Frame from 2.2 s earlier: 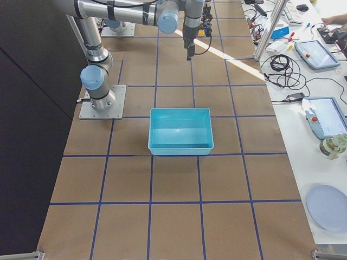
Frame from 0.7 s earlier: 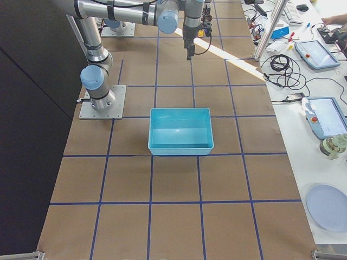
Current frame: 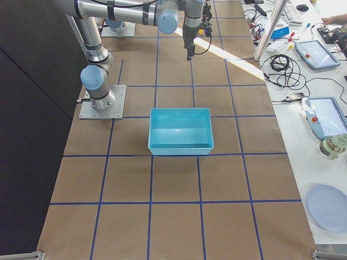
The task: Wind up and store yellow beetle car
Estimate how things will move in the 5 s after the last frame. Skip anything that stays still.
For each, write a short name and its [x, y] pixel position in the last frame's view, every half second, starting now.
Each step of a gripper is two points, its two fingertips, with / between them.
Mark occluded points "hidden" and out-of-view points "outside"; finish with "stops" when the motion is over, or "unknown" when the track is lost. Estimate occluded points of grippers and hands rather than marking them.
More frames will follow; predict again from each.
right gripper: [197, 30]/[203, 30] [197, 29]/[203, 29] [196, 27]/[203, 27] [196, 26]/[203, 26] [196, 25]/[203, 25] [196, 25]/[203, 25] [196, 24]/[202, 24] [196, 24]/[202, 24] [196, 24]/[202, 24] [196, 22]/[203, 22] [196, 19]/[203, 19]

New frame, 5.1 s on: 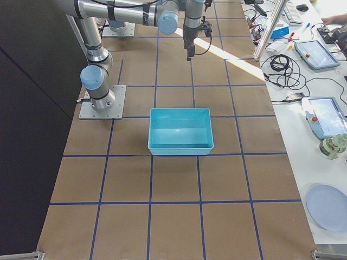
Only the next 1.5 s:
yellow beetle toy car: hidden hidden [202, 38] [203, 45]

